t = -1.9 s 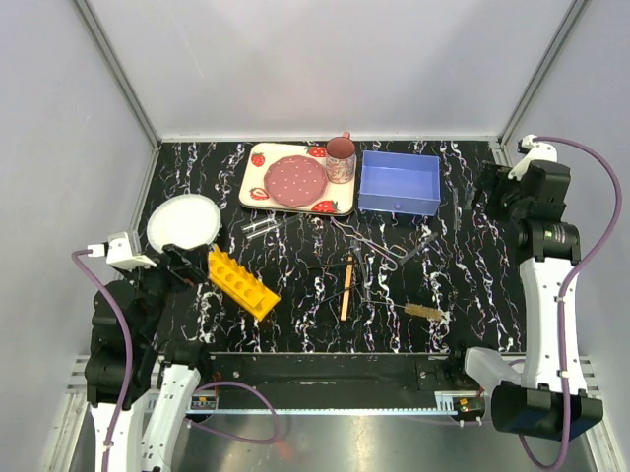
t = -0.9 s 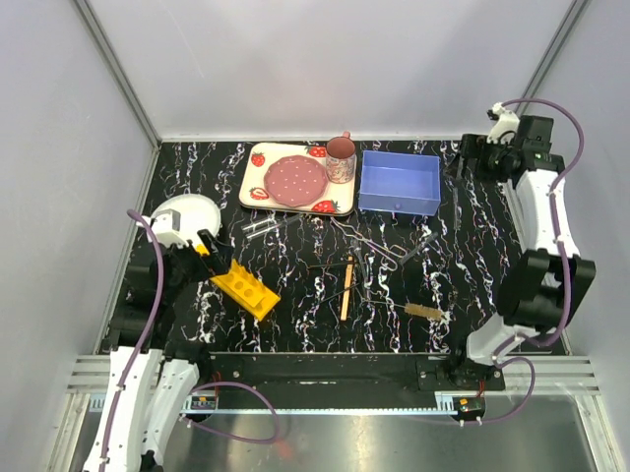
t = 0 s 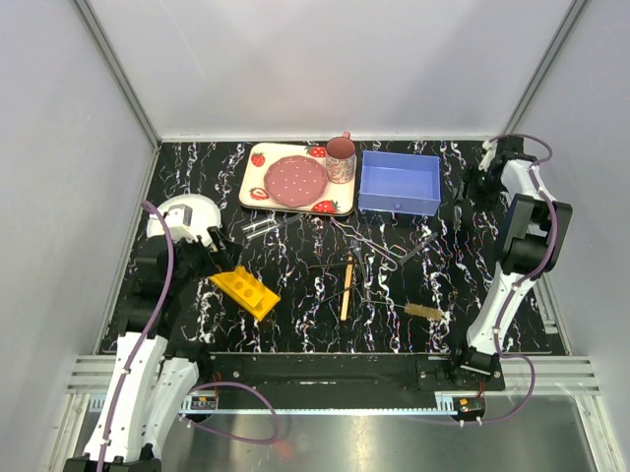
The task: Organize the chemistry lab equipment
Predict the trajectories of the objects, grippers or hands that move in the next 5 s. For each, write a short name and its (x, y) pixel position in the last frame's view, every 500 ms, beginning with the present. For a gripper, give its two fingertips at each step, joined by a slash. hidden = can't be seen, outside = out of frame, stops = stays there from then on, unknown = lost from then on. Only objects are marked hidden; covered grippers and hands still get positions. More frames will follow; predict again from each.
clear glass test tube: (456, 209) (456, 209) (462, 209) (464, 209) (453, 209) (388, 244) (360, 272) (352, 283) (349, 287) (347, 289) (345, 291)
robot's left gripper: (212, 249)/(241, 246) (212, 249)/(242, 245) (215, 249)/(244, 246) (235, 251)/(260, 252) (281, 256)/(301, 260) (314, 253)/(328, 291) (329, 257)/(333, 292) (341, 257)/(339, 287) (343, 265)/(339, 280) (337, 276)/(336, 280) (335, 278)/(335, 282)
robot's right gripper: (454, 205)/(471, 211) (455, 216)/(469, 220) (463, 219)/(469, 220) (464, 224)/(467, 225) (461, 216)/(464, 215) (388, 259)/(389, 257) (365, 281)/(366, 280) (358, 291)/(359, 290) (355, 294)/(356, 293) (352, 294)/(352, 293) (347, 291)/(349, 289)

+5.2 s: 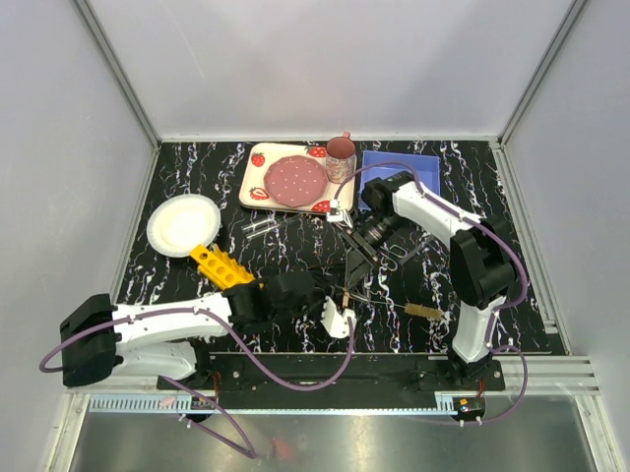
clear glass test tube: (345, 292) (337, 287) (330, 275) (326, 258) (319, 239) (318, 229) (320, 228) (322, 230) (331, 244) (334, 250) (335, 251)
robot's left gripper: (336, 281)/(335, 285) (329, 283)/(329, 288) (327, 281)/(328, 286) (337, 271)/(338, 275) (335, 249)/(336, 252) (334, 238)/(336, 240) (338, 231)/(341, 233) (334, 230)/(346, 239) (284, 218)/(301, 226) (315, 225)/(331, 226) (327, 229)/(335, 230)
robot's right gripper: (347, 288)/(350, 284) (358, 264)/(363, 248) (366, 278)/(356, 242) (344, 263)/(333, 232) (325, 245)/(319, 228) (320, 229)/(315, 218) (316, 229)/(315, 227) (317, 233)/(317, 232) (324, 243)/(324, 241) (327, 249)/(326, 247) (327, 250)/(326, 248)

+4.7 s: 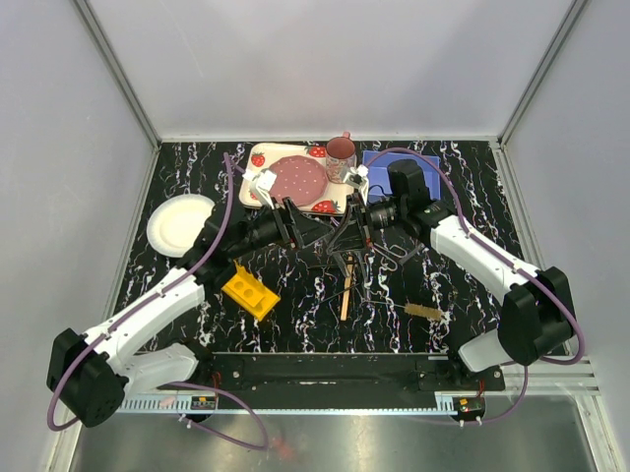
clear glass test tube: (335, 251) (335, 251) (321, 255) (276, 253) hidden hidden hidden hidden hidden hidden hidden
robot's left gripper: (319, 226)/(332, 228) (332, 231)/(334, 232) (315, 232)/(317, 233) (261, 229)/(265, 230) (209, 217)/(213, 217) (186, 224)/(190, 222) (186, 223)/(190, 221) (183, 223)/(187, 222) (186, 233)/(190, 232) (191, 240)/(195, 238) (183, 246)/(203, 238)
robot's right gripper: (327, 249)/(326, 247) (327, 251)/(326, 249) (342, 261)/(341, 238) (374, 252)/(383, 227) (379, 257)/(389, 233) stops

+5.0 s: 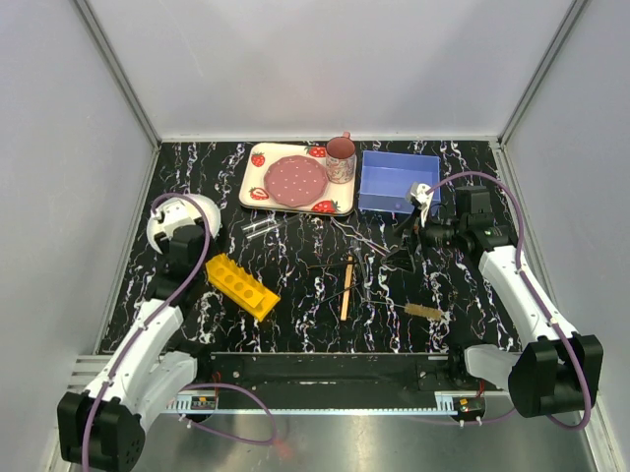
clear glass test tube: (418, 248) (418, 248) (418, 248) (418, 248) (418, 248) (418, 248) (418, 248) (428, 251) (411, 240) (394, 230) (390, 235)
robot's left gripper: (181, 247)/(204, 238) (167, 236)/(203, 223) (195, 235)/(229, 231) (204, 241)/(237, 240) (216, 239)/(246, 240) (220, 242)/(248, 243) (219, 235)/(247, 234) (267, 252)/(281, 245) (322, 250)/(341, 243) (357, 227)/(376, 216) (373, 220)/(385, 215)
robot's right gripper: (382, 259)/(392, 235) (382, 261)/(392, 236) (377, 263)/(387, 245) (377, 251)/(396, 235) (421, 267)/(411, 239) (418, 259)/(409, 240) (419, 254)/(415, 247) (422, 253)/(422, 250) (404, 233)/(405, 230) (388, 228)/(389, 226) (384, 230)/(385, 228)

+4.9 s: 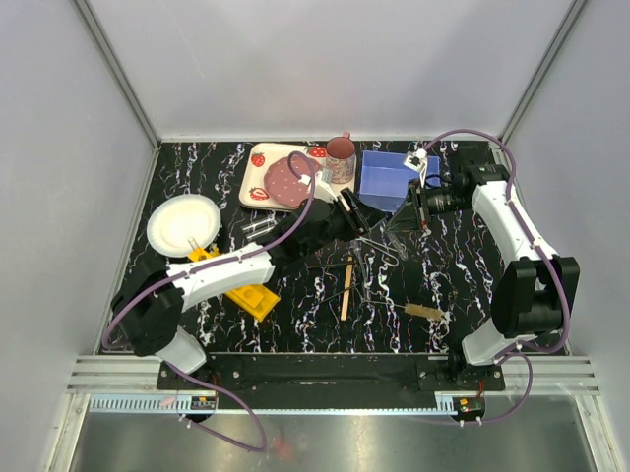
clear glass test tube: (390, 234) (388, 239) (380, 246) (334, 245) hidden hidden hidden hidden hidden hidden hidden
robot's left gripper: (373, 220)/(385, 214) (380, 219)/(384, 217) (381, 228)/(383, 227) (343, 226)/(346, 226) (222, 229)/(226, 228) (191, 234)/(195, 233) (191, 235)/(195, 233) (196, 243)/(200, 241) (202, 252)/(206, 250) stops
robot's right gripper: (384, 230)/(385, 228) (382, 235)/(383, 233) (379, 241)/(379, 239) (379, 248)/(382, 234) (382, 256)/(385, 238) (386, 260)/(390, 242) stops

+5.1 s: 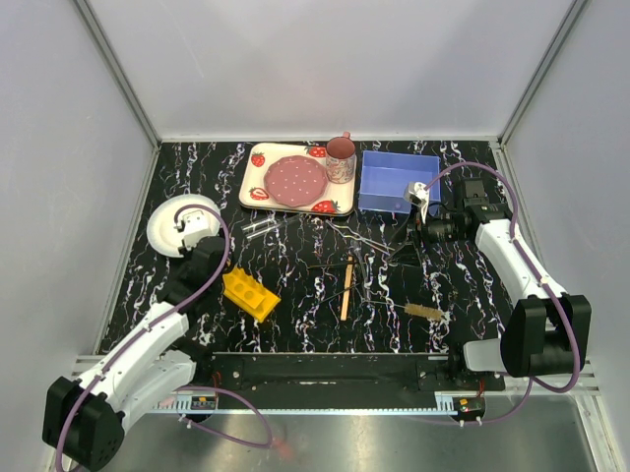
robot's left gripper: (203, 252)/(207, 250) (202, 252)/(208, 250) (199, 251)/(206, 249) (191, 249)/(210, 242) (193, 252)/(220, 244) (197, 255)/(218, 252) (203, 254)/(217, 251) (207, 251)/(212, 251) (203, 242)/(207, 241) stops

